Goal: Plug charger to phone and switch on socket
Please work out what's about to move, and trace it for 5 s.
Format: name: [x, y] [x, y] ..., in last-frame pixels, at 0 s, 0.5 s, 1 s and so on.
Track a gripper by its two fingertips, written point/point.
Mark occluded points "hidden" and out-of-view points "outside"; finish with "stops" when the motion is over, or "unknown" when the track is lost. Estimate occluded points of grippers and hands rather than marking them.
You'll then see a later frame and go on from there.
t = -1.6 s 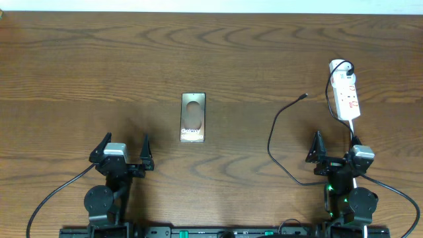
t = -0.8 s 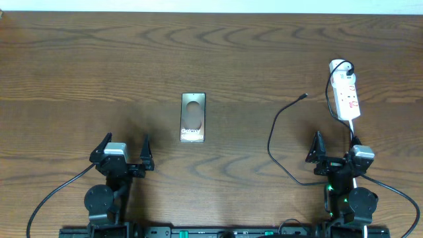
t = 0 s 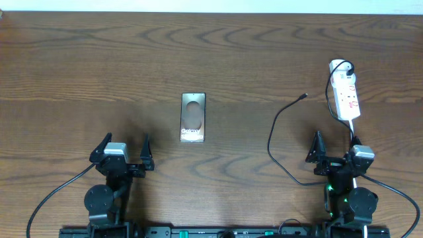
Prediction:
robot's left gripper: [112, 134]/[146, 136] [112, 134]/[146, 136] [112, 134]/[146, 136] [111, 134]/[146, 136] [105, 135]/[141, 135] [116, 133]/[151, 137] [121, 129]/[155, 136] [122, 101]/[157, 111] [144, 76]/[180, 90] [172, 86]/[205, 98] [175, 101]/[206, 111]

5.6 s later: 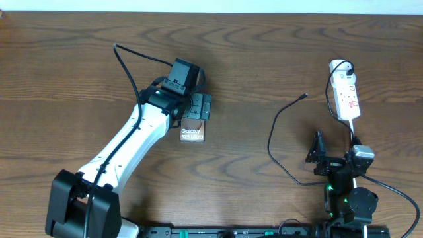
robot's left gripper: [175, 100]/[206, 105] [173, 103]/[204, 105] [174, 110]/[204, 110] [178, 107]/[208, 104] [179, 108]/[208, 107] [178, 113]/[207, 114] [179, 116]/[208, 118] [180, 118]/[207, 121] [182, 120]/[203, 122] stops

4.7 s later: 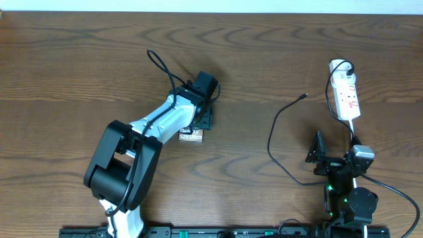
robot's left gripper: [182, 120]/[203, 122] [182, 118]/[204, 121] [180, 116]/[208, 119] [181, 117]/[209, 117] [182, 120]/[210, 116] [182, 120]/[211, 116] [182, 119]/[211, 116] [184, 116]/[212, 113] [184, 116]/[210, 113] [184, 114]/[210, 112] [185, 117]/[208, 115]

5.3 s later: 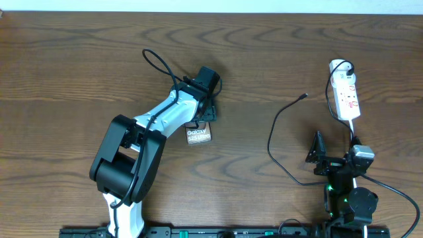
Galaxy smartphone: [196, 118] [195, 122] [195, 123] [195, 124] [195, 124] [200, 126] [205, 127] [213, 124] [221, 121] [229, 118] [229, 118]
robot's left gripper: [185, 118]/[208, 116] [182, 124]/[210, 121] [183, 127]/[208, 124] [186, 126]/[207, 124] [186, 127]/[208, 125] [192, 131]/[213, 124] [199, 133]/[218, 124] [205, 131]/[221, 120] [217, 127]/[229, 112] [223, 125]/[231, 109] [223, 125]/[232, 108]

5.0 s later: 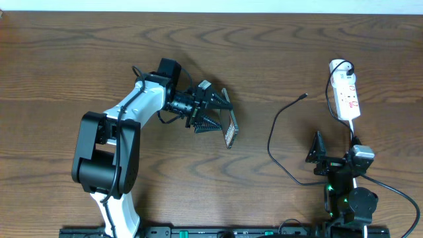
robot's right gripper: [318, 133]/[352, 137] [318, 133]/[352, 137] [318, 133]/[352, 137] [318, 133]/[352, 137] [318, 133]/[352, 137] [318, 133]/[352, 137] [307, 134]/[330, 136] [294, 144]/[322, 139] [298, 147]/[330, 141] [266, 150]/[292, 139] [230, 147]/[255, 131]

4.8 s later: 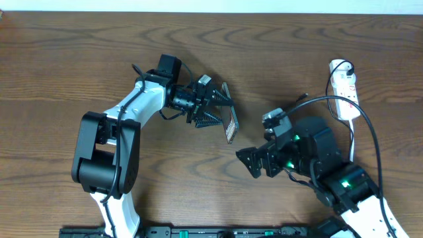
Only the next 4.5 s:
Galaxy smartphone: [229, 113] [229, 113] [229, 113] [229, 113] [229, 113] [229, 113] [227, 115] [229, 112] [251, 112] [280, 126]
robot's left gripper: [224, 120]/[232, 104] [224, 120]/[232, 104] [224, 120]/[232, 104] [224, 120]/[232, 104] [224, 120]/[232, 104] [224, 119]/[232, 104] [224, 117]/[231, 105] [223, 116]/[232, 100] [216, 103]/[223, 89] [185, 100]/[204, 92]
robot's right gripper: [238, 152]/[264, 136] [221, 146]/[246, 129] [217, 134]/[247, 121] [218, 131]/[242, 123] [220, 128]/[234, 124] [226, 126]/[229, 125] [229, 126]/[229, 126] [231, 124]/[231, 124] [254, 123]/[254, 123] [281, 139]/[281, 139]

